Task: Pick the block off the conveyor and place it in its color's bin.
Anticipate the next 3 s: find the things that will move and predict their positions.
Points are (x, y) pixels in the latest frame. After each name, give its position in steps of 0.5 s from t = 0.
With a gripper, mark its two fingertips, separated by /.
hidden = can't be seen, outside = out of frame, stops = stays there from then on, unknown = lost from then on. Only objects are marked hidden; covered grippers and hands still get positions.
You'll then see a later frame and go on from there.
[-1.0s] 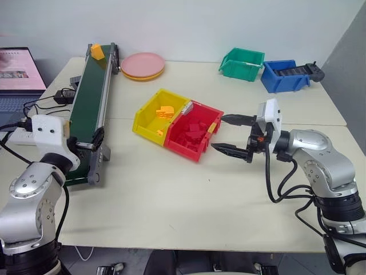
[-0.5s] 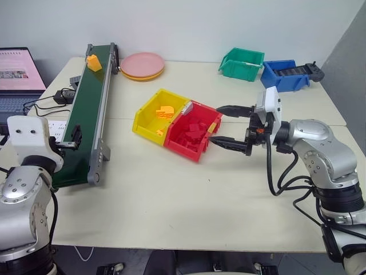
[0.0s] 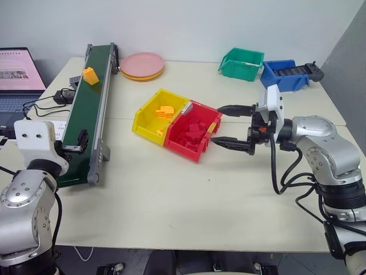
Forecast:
yellow-orange block: (90, 76) (86, 91) (82, 110) (77, 132) (71, 143) (114, 104) (148, 121)
left gripper: (47, 128)/(85, 130) (53, 126)/(90, 127) (59, 127)/(95, 129) (60, 133)/(93, 136) (63, 139)/(81, 139) (109, 100)/(129, 103) (136, 98)/(161, 104)
right gripper: (217, 109)/(210, 139) (217, 108)/(210, 139) (215, 107)/(209, 140) (215, 108)/(209, 142) (215, 108)/(209, 142) (221, 105)/(214, 137) (230, 111)/(220, 142)

